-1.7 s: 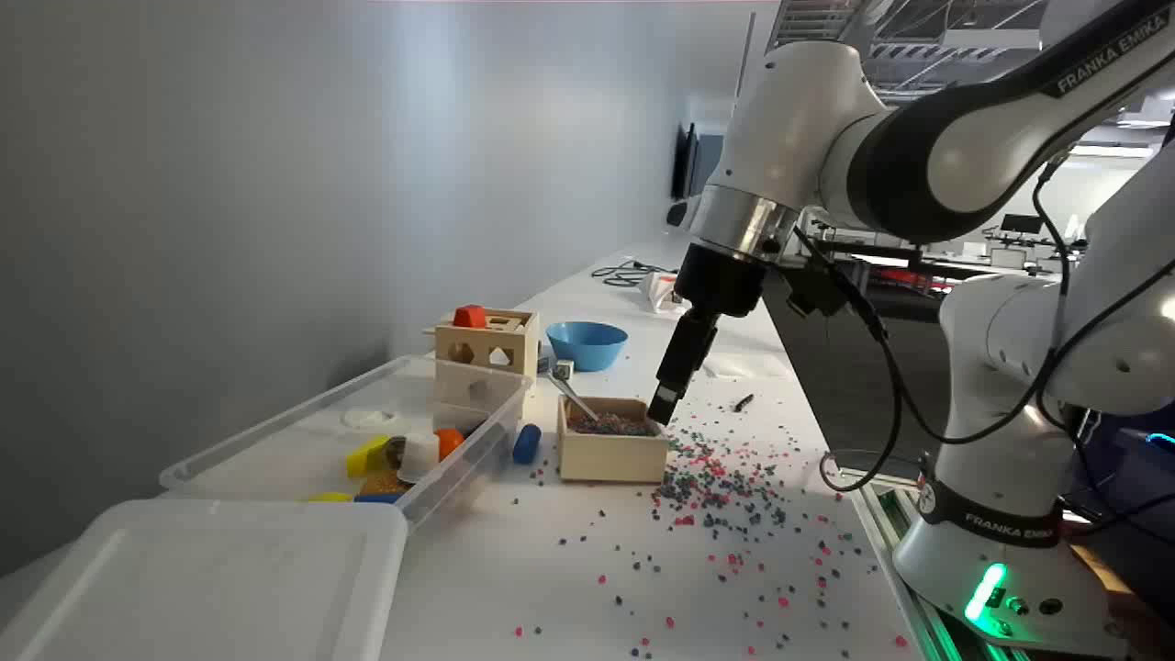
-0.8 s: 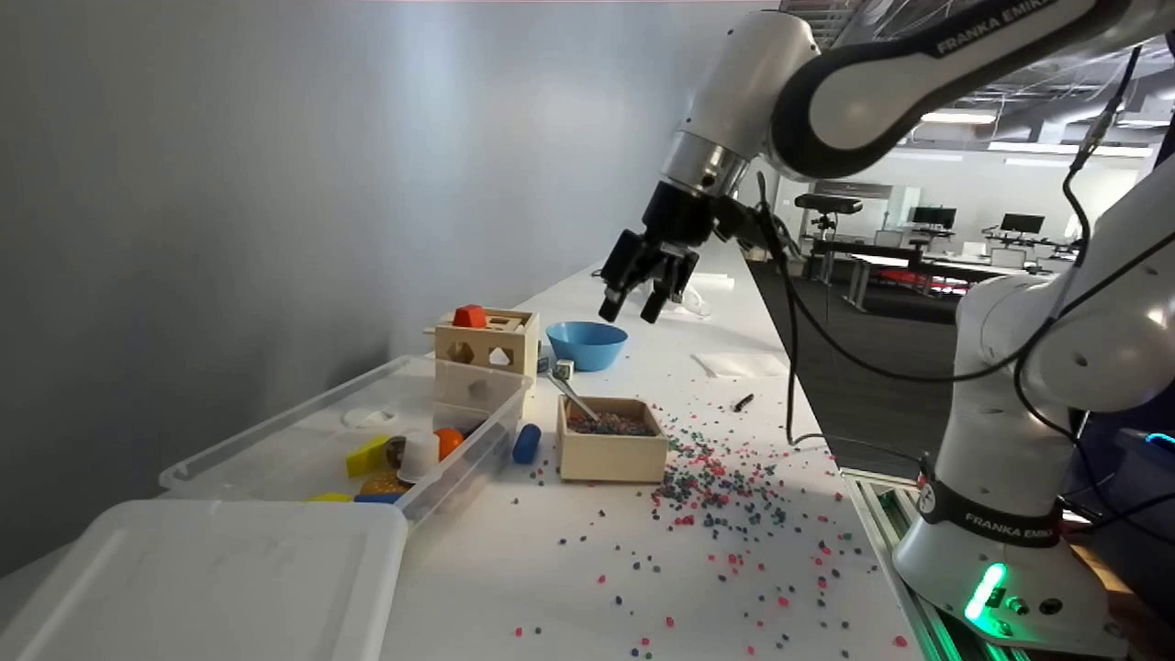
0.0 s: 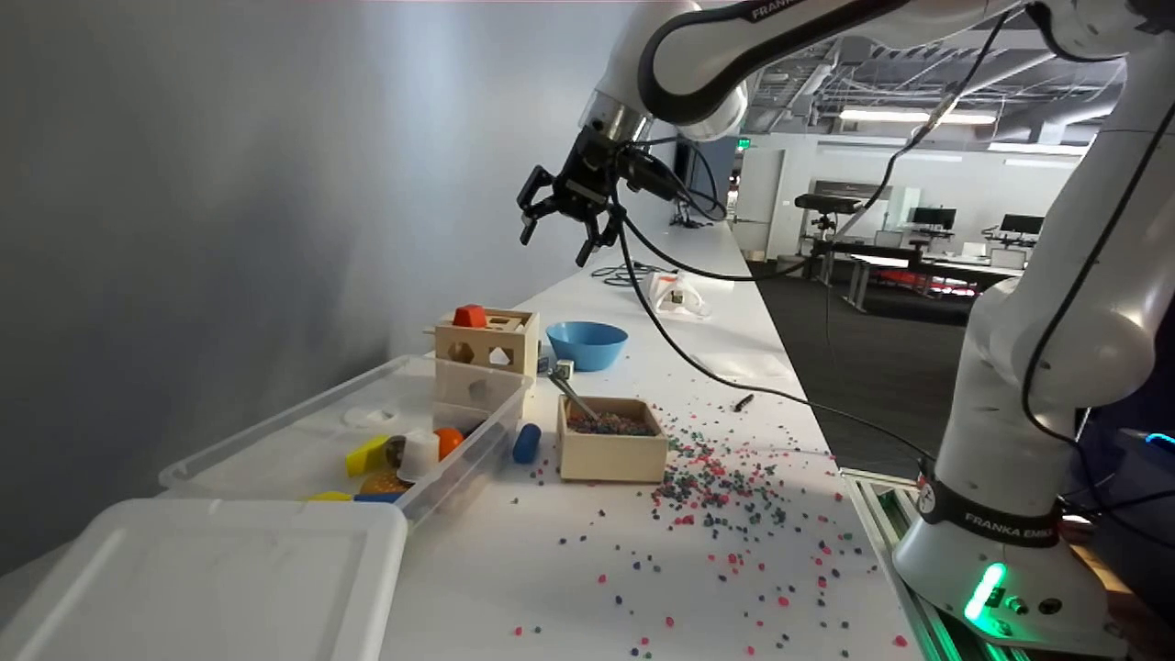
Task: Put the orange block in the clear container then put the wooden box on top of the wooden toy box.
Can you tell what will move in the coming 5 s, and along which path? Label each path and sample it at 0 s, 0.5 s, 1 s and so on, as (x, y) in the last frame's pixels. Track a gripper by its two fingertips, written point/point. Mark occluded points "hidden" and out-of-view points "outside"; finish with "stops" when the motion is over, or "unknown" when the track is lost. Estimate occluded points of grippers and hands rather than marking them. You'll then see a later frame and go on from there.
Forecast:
red-orange block: (470, 318) (470, 318) (470, 318) (470, 318) (470, 318) (468, 318) (459, 307) (432, 297) (431, 376) (432, 429) (428, 433)
gripper: (577, 263)/(526, 243) (572, 272)/(520, 253) (537, 279)/(491, 262) (493, 286)/(447, 269) (493, 300)/(446, 285) (484, 327)/(447, 316) (476, 323)/(453, 318) (446, 297)/(416, 291) (451, 326)/(412, 327) (487, 283)/(420, 282) (523, 262)/(472, 265)

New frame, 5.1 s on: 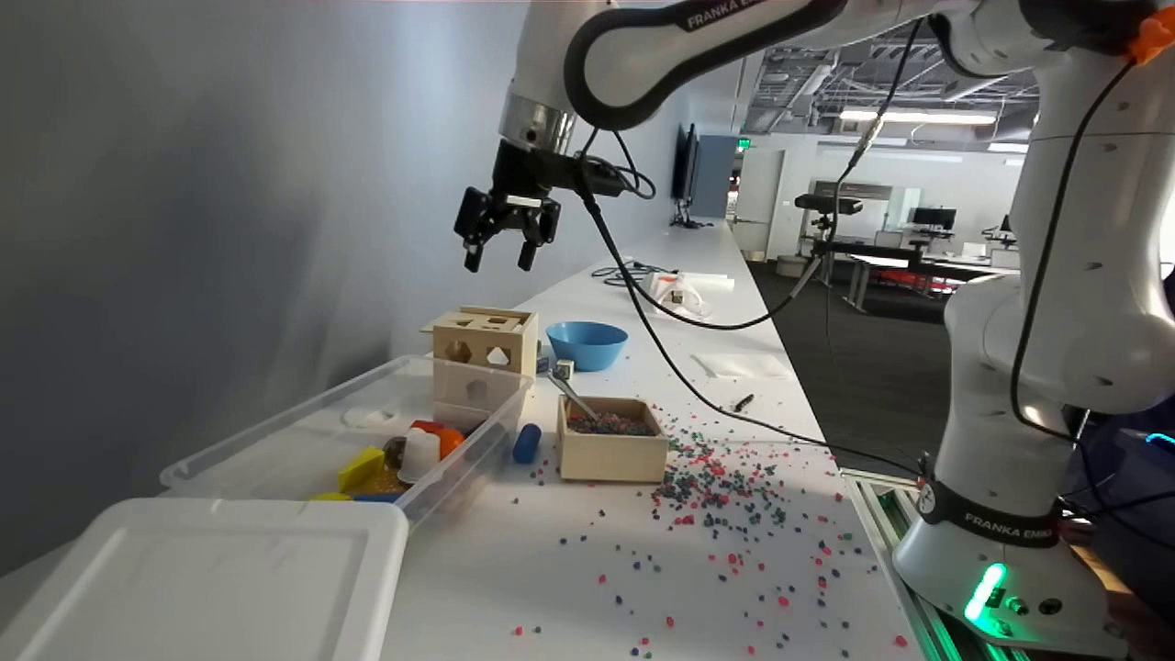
gripper: (522, 267)/(473, 268) (553, 293)/(505, 289) (561, 300)/(518, 302) (617, 317)/(590, 327) (628, 332)/(611, 348) (635, 348)/(626, 367) (649, 359)/(647, 383) (650, 364)/(649, 388) (631, 360)/(629, 385) (607, 365)/(608, 392) (593, 378)/(601, 402)

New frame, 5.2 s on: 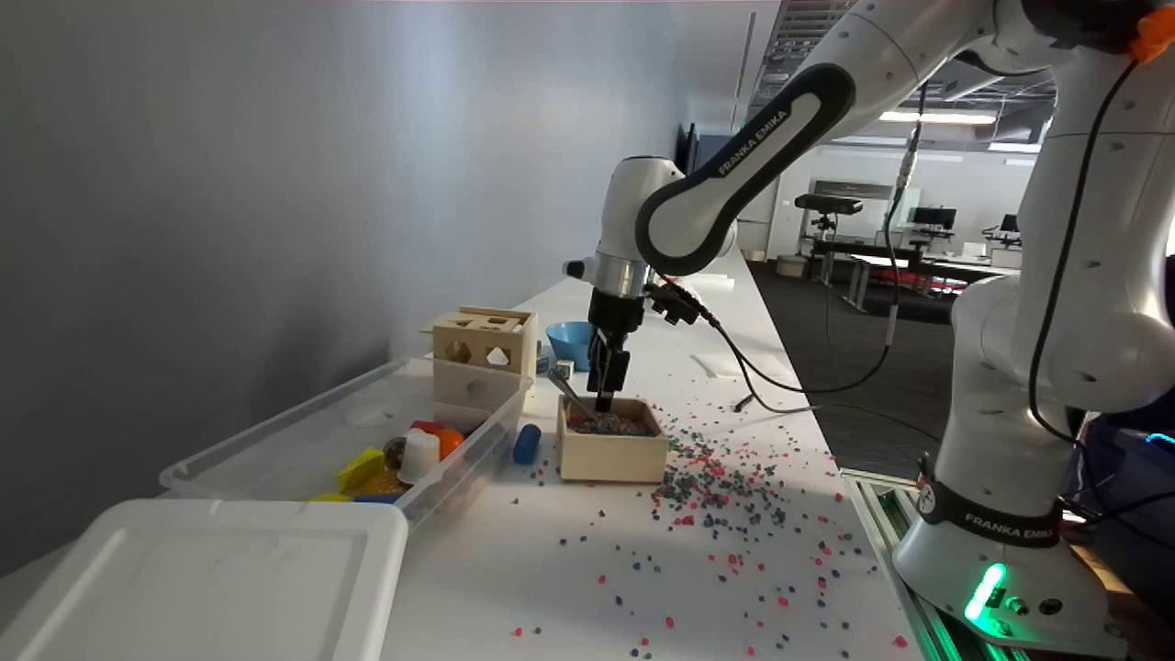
open wooden box of beads: (611, 441) (615, 439) (628, 437) (640, 404) (648, 352) (645, 319) (631, 306) (616, 293) (590, 281) (557, 270) (527, 267)
metal spoon: (578, 402) (578, 401) (591, 393) (609, 360) (627, 312) (632, 282) (621, 272) (610, 262) (586, 253) (557, 245) (529, 242)
gripper: (593, 390)/(602, 409) (597, 410)/(601, 417) (612, 413)/(614, 416) (639, 371)/(639, 374) (656, 333)/(656, 335) (656, 281)/(655, 280) (652, 282)/(651, 281) (639, 288)/(637, 288) (600, 256)/(597, 255) (566, 248)/(562, 247) (549, 275)/(545, 274)

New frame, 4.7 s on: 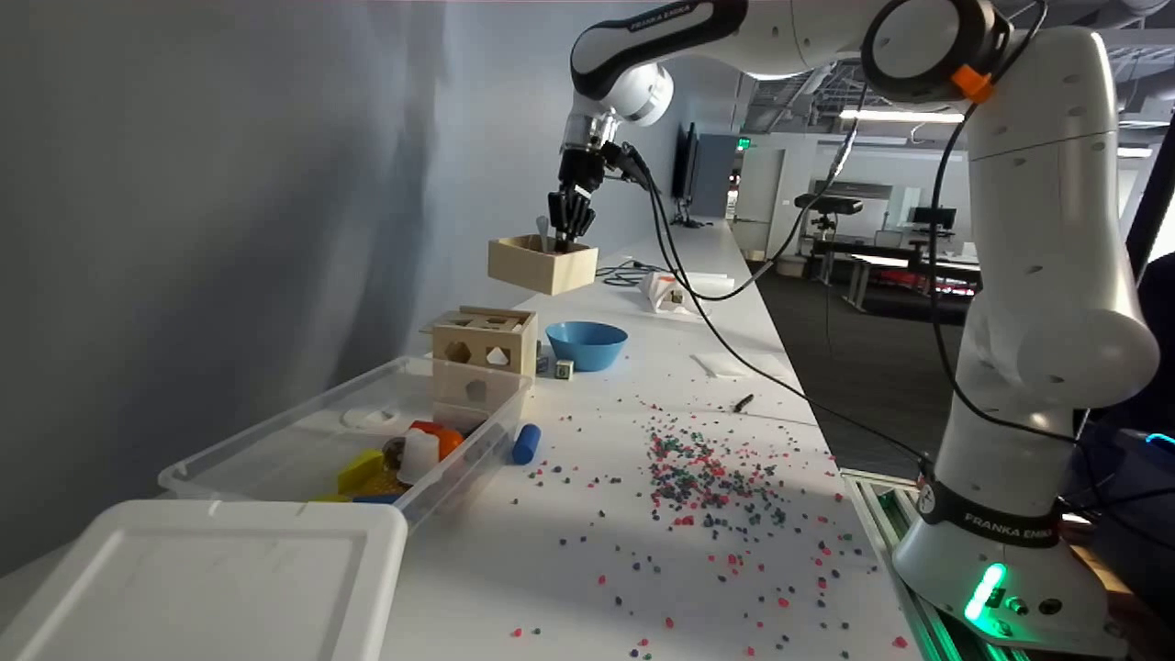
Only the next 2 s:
open wooden box of beads: (542, 264) (514, 270) (487, 275) (485, 289) (482, 301)
metal spoon: (543, 241) (516, 244) (488, 248) (487, 262) (482, 275)
gripper: (566, 257)/(562, 256) (528, 277)/(524, 277) (512, 265)/(508, 264) (511, 277)/(507, 276) (507, 290)/(503, 289)

